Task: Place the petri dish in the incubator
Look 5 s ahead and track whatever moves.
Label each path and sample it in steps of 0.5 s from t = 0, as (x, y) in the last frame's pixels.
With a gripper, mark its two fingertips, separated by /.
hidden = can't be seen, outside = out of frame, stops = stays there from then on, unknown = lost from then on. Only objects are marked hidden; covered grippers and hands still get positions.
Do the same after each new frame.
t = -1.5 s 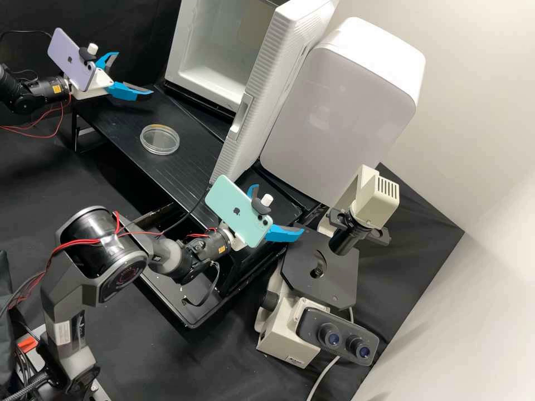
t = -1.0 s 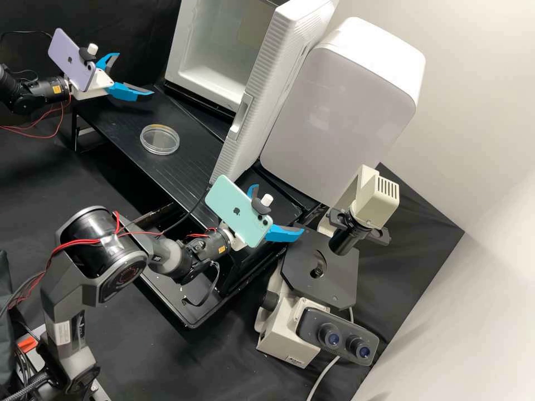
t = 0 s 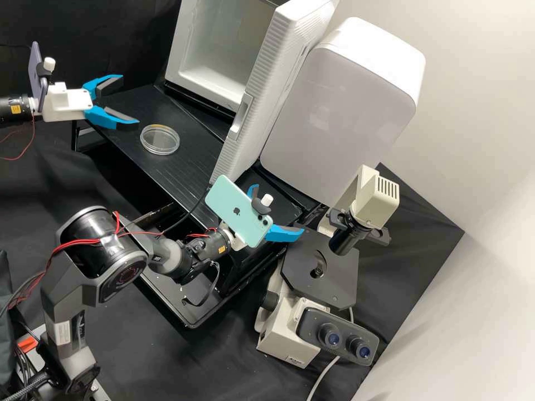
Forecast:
left gripper: (123, 76)/(139, 122) (126, 90)/(142, 136) (128, 103)/(146, 150) (136, 109)/(152, 157) (141, 105)/(159, 154) (146, 106)/(166, 153) (150, 113)/(172, 155) (151, 113)/(173, 156) (155, 114)/(177, 156) stops

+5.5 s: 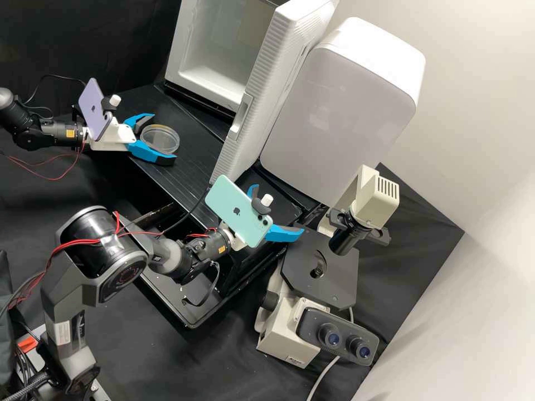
clear petri dish: (160, 140) (160, 140) (160, 140) (160, 140) (160, 140) (160, 140) (160, 139) (158, 128) (157, 97) (173, 89) (189, 81)
left gripper: (155, 114)/(176, 157) (155, 114)/(176, 157) (155, 114)/(176, 157) (157, 116)/(176, 155) (159, 118)/(176, 153) (160, 119)/(176, 152) (160, 118)/(176, 151) (158, 107)/(174, 140) (155, 75)/(175, 109) (170, 68)/(192, 101) (184, 61)/(209, 92)

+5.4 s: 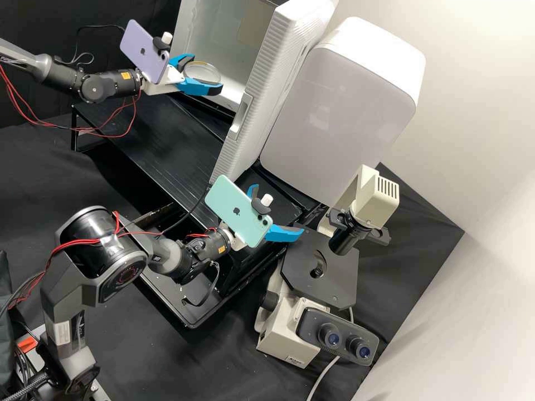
clear petri dish: (201, 75) (212, 85) (216, 85) (218, 84) (222, 74) (227, 65) (224, 74) (223, 77) stops
left gripper: (195, 56)/(222, 85) (205, 66)/(233, 96) (208, 67)/(236, 96) (210, 66)/(238, 94) (214, 57)/(242, 84) (217, 48)/(247, 74) (215, 56)/(243, 82) (215, 59)/(243, 84) (215, 62)/(244, 86) (212, 60)/(245, 87) (207, 60)/(243, 90)

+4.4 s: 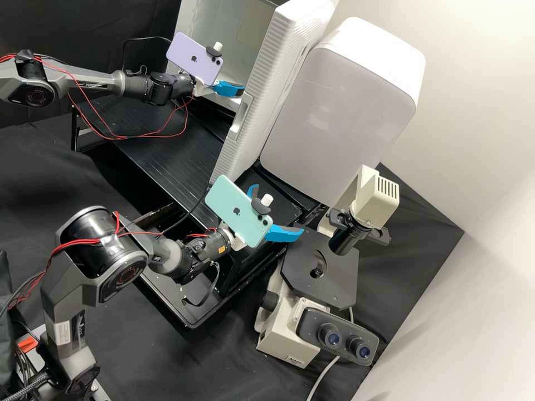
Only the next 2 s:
left gripper: (213, 61)/(245, 87) (209, 58)/(244, 88) (201, 67)/(238, 100) (192, 75)/(229, 111) (179, 80)/(217, 119)

